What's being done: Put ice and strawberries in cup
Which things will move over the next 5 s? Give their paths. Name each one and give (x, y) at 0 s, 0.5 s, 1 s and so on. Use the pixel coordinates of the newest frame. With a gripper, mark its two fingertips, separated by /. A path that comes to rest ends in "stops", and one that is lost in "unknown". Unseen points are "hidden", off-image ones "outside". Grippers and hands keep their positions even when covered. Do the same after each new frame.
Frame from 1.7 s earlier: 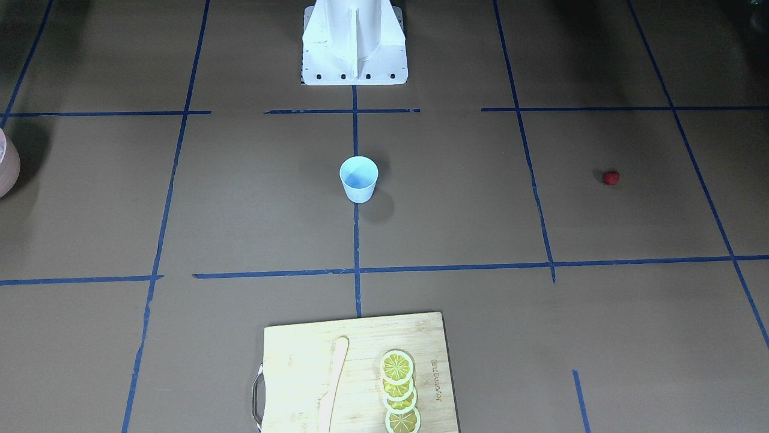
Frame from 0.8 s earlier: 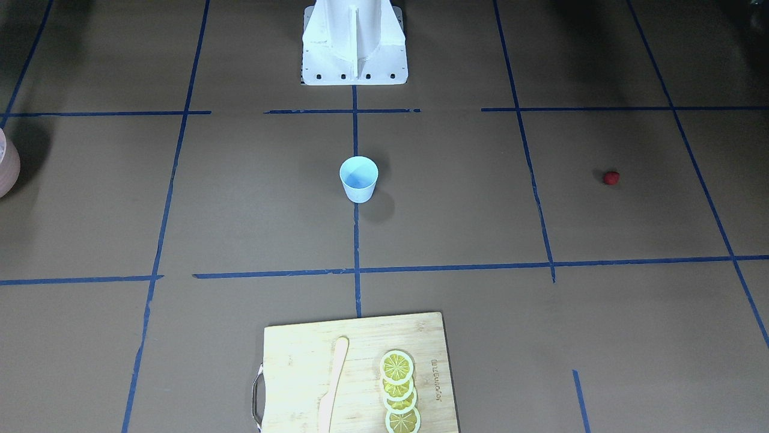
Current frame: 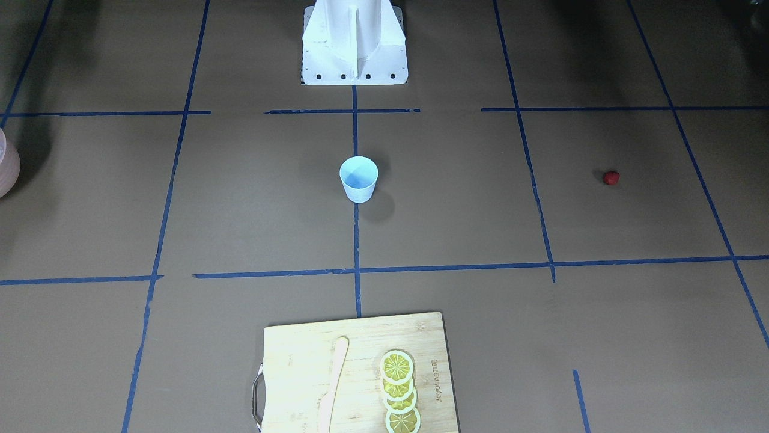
clear ice cube: hidden hidden hidden hidden hidden hidden hidden hidden hidden (299, 170) (336, 165)
left gripper: outside outside outside outside outside outside outside outside outside (292, 172)/(307, 171) (329, 168)/(343, 168)

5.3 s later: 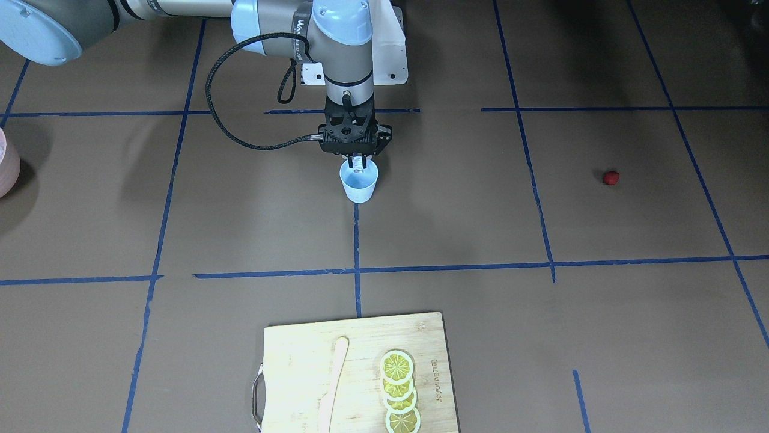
left gripper: (351, 166)/(364, 166) (339, 163)/(377, 163) (263, 170)/(310, 164) (179, 179)/(233, 166) outside outside outside outside outside outside outside

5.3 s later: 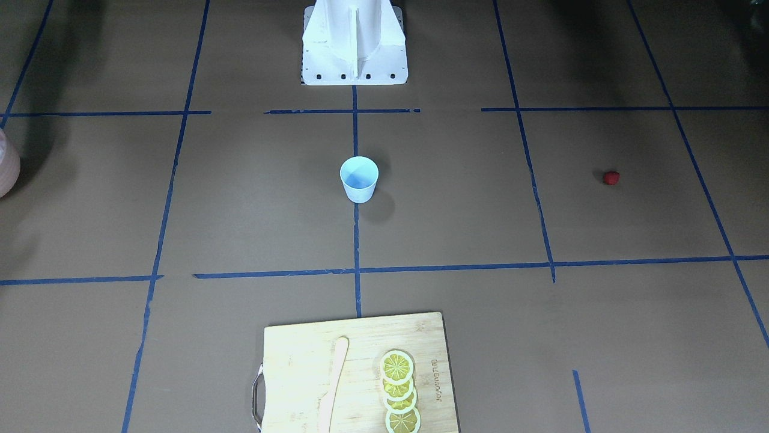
clear ice cube: hidden hidden hidden hidden hidden hidden (80, 158) (220, 153) (291, 156) (340, 162) (362, 168)
left gripper: outside outside outside outside outside outside (72, 162)/(89, 157) (212, 157)/(231, 154) (283, 160)/(301, 159) (332, 166)/(350, 166) (336, 169)/(361, 170)

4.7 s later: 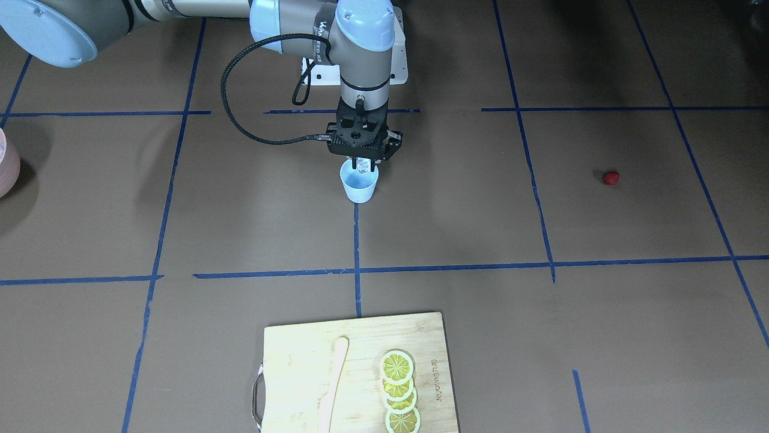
clear ice cube: (363, 165) (361, 171) (359, 178) stops
left gripper: (354, 168)/(373, 170) (320, 170)/(350, 170) (286, 171)/(328, 170) (231, 172)/(284, 169) (101, 172)/(157, 161) (1, 159)/(40, 147) outside outside outside outside outside

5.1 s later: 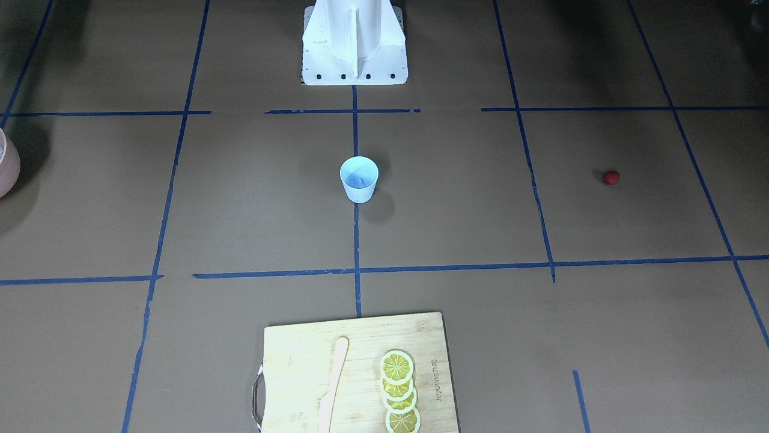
clear ice cube: hidden hidden hidden (163, 204) (235, 187) (310, 169) (355, 163) (358, 173) (361, 182) stops
left gripper: outside outside outside (157, 206)/(169, 201) (228, 188)/(241, 185) (303, 169)/(317, 168) (343, 159)/(363, 159) (337, 159)/(370, 159) (331, 159)/(377, 160) (283, 181)/(329, 180) (245, 200)/(291, 196)

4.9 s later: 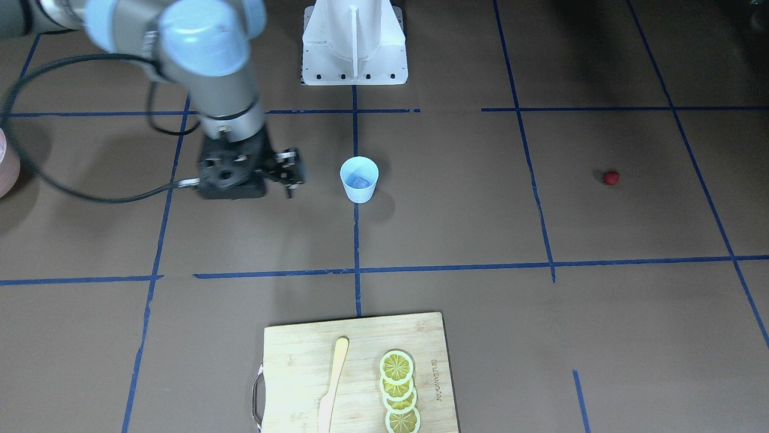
right gripper: outside outside outside outside outside (704, 153)/(749, 161) (648, 167)/(690, 173) (613, 173)/(653, 177) (602, 174)/(638, 177) (603, 177)/(629, 179) (603, 179)/(619, 180)

